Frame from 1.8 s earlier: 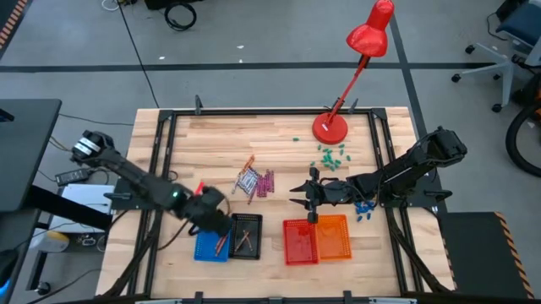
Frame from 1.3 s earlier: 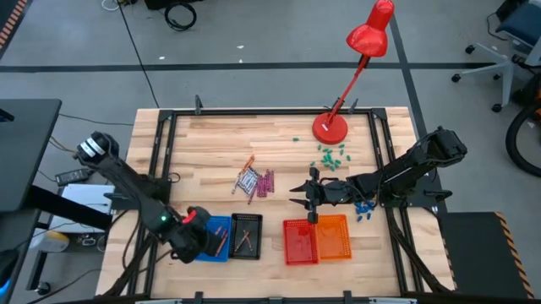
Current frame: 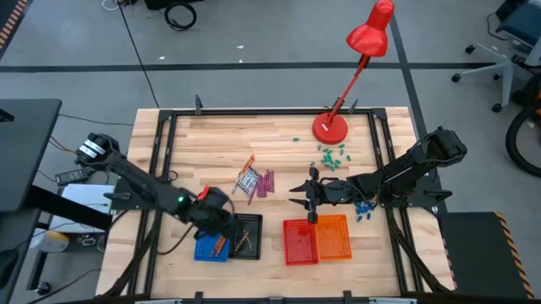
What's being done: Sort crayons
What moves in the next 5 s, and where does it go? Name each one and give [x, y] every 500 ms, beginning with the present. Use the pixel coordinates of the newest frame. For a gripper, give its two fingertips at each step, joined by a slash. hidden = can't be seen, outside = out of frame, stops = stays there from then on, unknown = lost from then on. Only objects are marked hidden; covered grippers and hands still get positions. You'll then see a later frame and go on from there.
robot's left gripper: [231, 213]/[234, 216] [237, 185]/[241, 188] [242, 173]/[245, 176] [242, 175]/[245, 178] [246, 163]/[250, 166] [248, 160]/[252, 163] [248, 161]/[251, 164] [249, 156]/[251, 158] [254, 160]/[256, 161] [255, 157]/[257, 159] [254, 163]/[255, 165]

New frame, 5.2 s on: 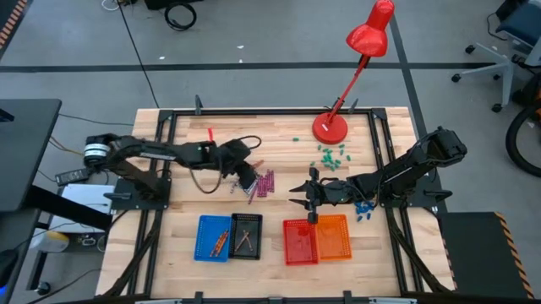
robot's left gripper: [252, 167]/[253, 169] [242, 198]/[244, 199] [222, 233]/[223, 234] [214, 233]/[216, 234] [211, 234]/[213, 235] [213, 233]/[218, 236] [230, 192]/[236, 196] [232, 183]/[238, 187] [228, 185]/[234, 189] [230, 188]/[230, 188] [236, 180]/[237, 181]

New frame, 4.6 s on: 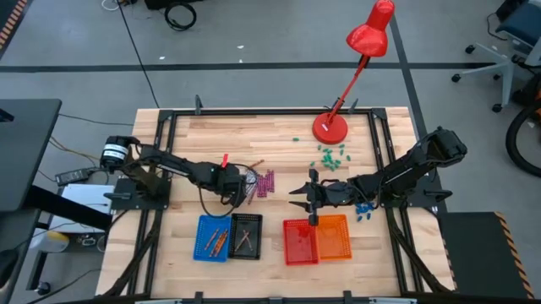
gray crayon: hidden hidden hidden [276, 169] [276, 167] [276, 165] [276, 166] [282, 189] [285, 224] hidden [288, 247]
robot's left gripper: [229, 188]/[229, 188] [244, 178]/[245, 179] [268, 173]/[269, 175] [272, 171]/[273, 173] [276, 167]/[276, 169] [275, 166]/[276, 168] [267, 163]/[270, 173] [256, 168]/[258, 177] [252, 178]/[253, 186] [237, 176]/[238, 185] [233, 182]/[234, 191]
robot's right gripper: [289, 202]/[289, 194] [286, 196]/[287, 188] [282, 181]/[284, 170] [275, 172]/[277, 161] [274, 167]/[275, 159] [275, 163]/[275, 162] [276, 159]/[277, 158] [277, 190]/[278, 189] [287, 226]/[287, 225] [293, 246]/[294, 245] [291, 249]/[295, 248]

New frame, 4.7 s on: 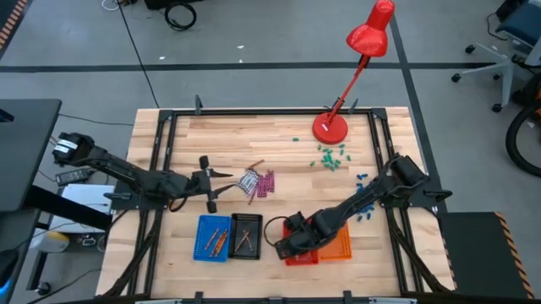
gray crayon: [243, 178] [243, 178] [243, 178] [243, 178] [243, 178] [243, 178] [243, 178] [243, 177] [241, 172] [251, 166] [255, 159]
pink crayon: [265, 187] [265, 187] [265, 187] [265, 187] [265, 187] [265, 187] [265, 187] [267, 187] hidden [280, 187] [280, 187]
pink crayon: [267, 180] [267, 180] [267, 180] [267, 180] [267, 180] [267, 180] hidden hidden hidden [287, 182] [291, 182]
pink crayon: [270, 182] [270, 182] [270, 182] [270, 182] hidden hidden hidden hidden hidden [292, 183] [296, 183]
pink crayon: [273, 181] [273, 181] [273, 181] hidden hidden hidden hidden hidden [292, 182] [299, 182] [303, 182]
robot's left gripper: [233, 177]/[235, 185] [233, 185]/[233, 194] [233, 177]/[234, 185] [231, 174]/[234, 181] [238, 171]/[241, 178] [241, 171]/[244, 177] [241, 171]/[244, 177] [240, 175]/[241, 176] [239, 171]/[240, 172] [252, 165]/[252, 166] [256, 158]/[256, 159]
robot's right gripper: [293, 250]/[295, 249] [290, 247]/[296, 246] [290, 200]/[295, 197] [271, 175]/[275, 170] [266, 175]/[270, 169] [266, 175]/[269, 170] [263, 175]/[265, 169] [263, 176]/[265, 170] [272, 173]/[275, 168] [261, 170]/[264, 164] [253, 167]/[256, 160]

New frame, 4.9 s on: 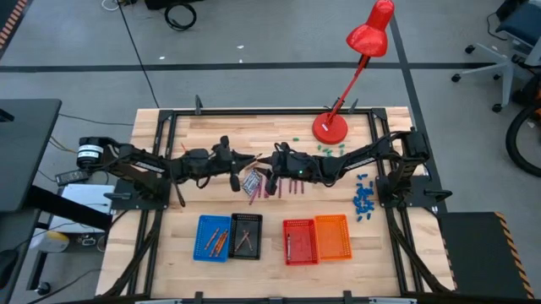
gray crayon: [255, 159] [255, 160] [255, 161] [253, 163] [249, 164] [254, 169] [262, 181] [273, 206] [288, 231] [294, 240] [295, 241]
robot's left gripper: [255, 157]/[256, 159] [256, 158]/[256, 160] [256, 160]/[256, 161] [256, 160]/[256, 163] [256, 160]/[257, 168] [257, 160]/[257, 172] [253, 166]/[253, 177] [251, 179]/[250, 190] [250, 178]/[249, 188] stops
robot's right gripper: [254, 166]/[257, 160] [249, 167]/[251, 160] [248, 166]/[249, 160] [248, 163]/[249, 162] [249, 163]/[250, 162] [250, 170]/[251, 168] [260, 176]/[260, 175] [270, 213]/[271, 211] [287, 237]/[287, 236] [301, 246]/[302, 245] [297, 239]/[300, 236]

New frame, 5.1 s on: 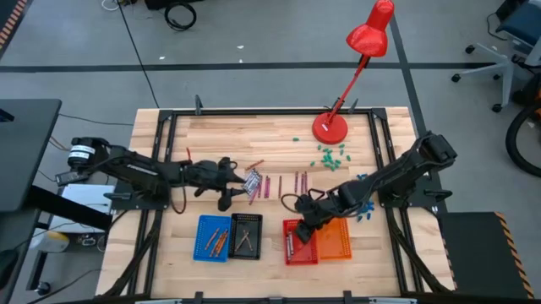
orange crayon: [254, 165] [254, 165] [254, 165] [254, 165] [253, 164] hidden hidden [225, 215] [222, 228] [218, 241] [219, 243]
robot's left gripper: [246, 182]/[246, 192] [246, 171]/[248, 179] [254, 158]/[257, 165] [255, 157]/[257, 163] [254, 162]/[254, 162] [252, 166]/[252, 167] [239, 187]/[240, 189] [225, 216]/[226, 217] [219, 231]/[220, 232] [217, 234]/[219, 236] [223, 220]/[226, 224]
robot's right gripper: [296, 233]/[299, 230] [293, 200]/[296, 196] [292, 193]/[295, 188] [287, 188]/[289, 183] [282, 183]/[283, 178] [281, 181]/[283, 176] [280, 183]/[281, 177] [278, 186]/[278, 180] [278, 192]/[277, 186] stops

